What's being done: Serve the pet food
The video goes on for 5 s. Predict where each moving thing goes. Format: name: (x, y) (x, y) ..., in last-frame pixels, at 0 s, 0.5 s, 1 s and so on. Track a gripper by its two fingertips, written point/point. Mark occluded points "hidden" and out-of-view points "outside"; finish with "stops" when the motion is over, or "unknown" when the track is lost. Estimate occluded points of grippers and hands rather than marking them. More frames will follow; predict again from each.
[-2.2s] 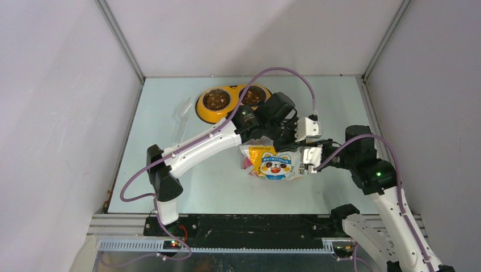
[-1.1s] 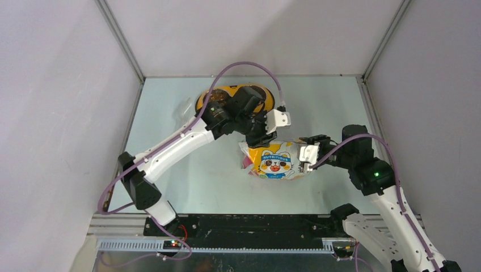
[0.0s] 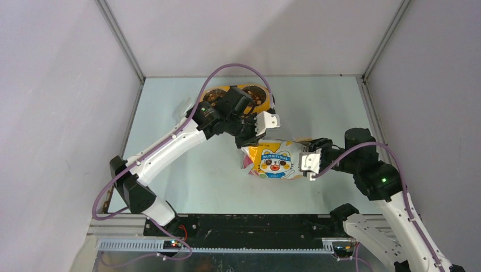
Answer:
robot's right gripper: (299, 153)/(299, 143) (299, 148)/(299, 144) (299, 143)/(299, 143) (299, 135)/(299, 135) (292, 151)/(292, 139) (292, 141)/(293, 136) (293, 137)/(293, 137) (290, 150)/(291, 136) (288, 143)/(289, 132) (288, 139)/(288, 139) (285, 143)/(285, 135)

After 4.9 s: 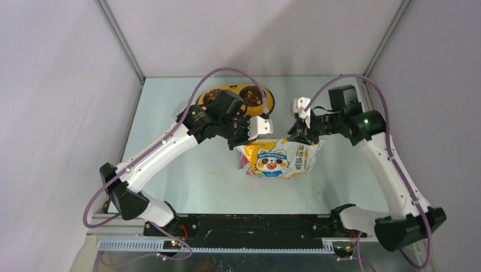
robot's right gripper: (287, 139)/(287, 134) (283, 143)/(284, 133) (284, 141)/(284, 141) (284, 146)/(285, 131) (280, 143)/(281, 133) (282, 138)/(282, 138) (291, 145)/(293, 129) (299, 144)/(301, 132) (300, 142)/(300, 140) (300, 137)/(300, 137) (301, 144)/(304, 129)

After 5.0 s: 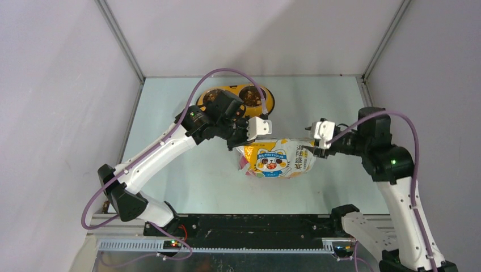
robot's right gripper: (301, 144)/(304, 129) (296, 141)/(297, 132) (297, 139)/(297, 139) (297, 138)/(298, 131) (291, 146)/(292, 130) (292, 139)/(292, 139) (289, 140)/(290, 130) (286, 142)/(288, 131) (288, 137)/(288, 137) (300, 144)/(304, 124) (307, 146)/(308, 137)

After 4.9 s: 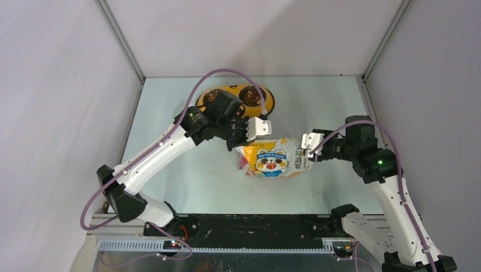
pet food bag: (275, 157) (275, 157) (276, 156) (276, 156) (276, 155) (276, 152) (277, 148) (278, 147) (279, 147) (279, 148) (278, 151)
robot's left gripper: (249, 144)/(249, 144) (249, 144)/(249, 144) (249, 144)/(249, 144) (249, 144)/(249, 144) (249, 144)/(249, 144) (247, 137)/(247, 137) (250, 129)/(250, 129) (252, 125)/(252, 125) (252, 126)/(252, 126) (252, 126)/(252, 126) (254, 105)/(261, 124)
robot's right gripper: (307, 147)/(308, 135) (307, 139)/(307, 139) (307, 135)/(309, 128) (314, 145)/(318, 126) (315, 136)/(315, 136) (313, 127)/(313, 127) (317, 127)/(317, 127) (319, 122)/(319, 122) (299, 132)/(303, 115) (297, 124)/(297, 124) (301, 136)/(306, 119)

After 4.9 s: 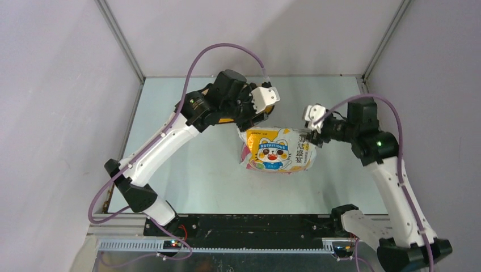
robot's left gripper: (252, 107)/(258, 123) (276, 124)/(279, 145) (282, 124)/(285, 141) (290, 135)/(290, 135) (288, 131)/(289, 139) (274, 132)/(276, 144) (272, 138)/(272, 138) (272, 138)/(272, 138) (272, 138)/(272, 138) (274, 135)/(274, 135) (267, 139)/(267, 139)
robot's right gripper: (300, 134)/(304, 118) (306, 136)/(311, 121) (310, 135)/(315, 122) (313, 136)/(319, 121) (310, 140)/(316, 124) (307, 139)/(311, 125) (304, 135)/(304, 135) (296, 146)/(297, 131) (295, 137)/(295, 137) (300, 132)/(300, 131) (310, 146)/(315, 125)

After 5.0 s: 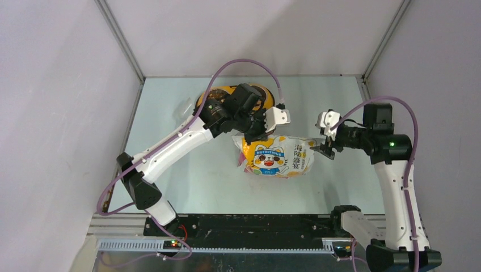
robot's left gripper: (267, 139)/(267, 139) (266, 138)/(266, 138) (266, 138)/(266, 138) (266, 137)/(266, 137) (269, 116)/(273, 141) (294, 129)/(294, 155) (302, 131)/(303, 148) (302, 135)/(302, 146) (300, 141)/(300, 141) (293, 119)/(296, 137) (269, 124)/(272, 145)
robot's right gripper: (310, 146)/(315, 126) (310, 135)/(310, 135) (312, 139)/(315, 125) (315, 134)/(315, 134) (313, 139)/(316, 127) (323, 135)/(331, 118) (336, 124)/(348, 110) (345, 117)/(360, 105) (345, 116)/(360, 104) (340, 118)/(354, 106) (339, 118)/(352, 106)

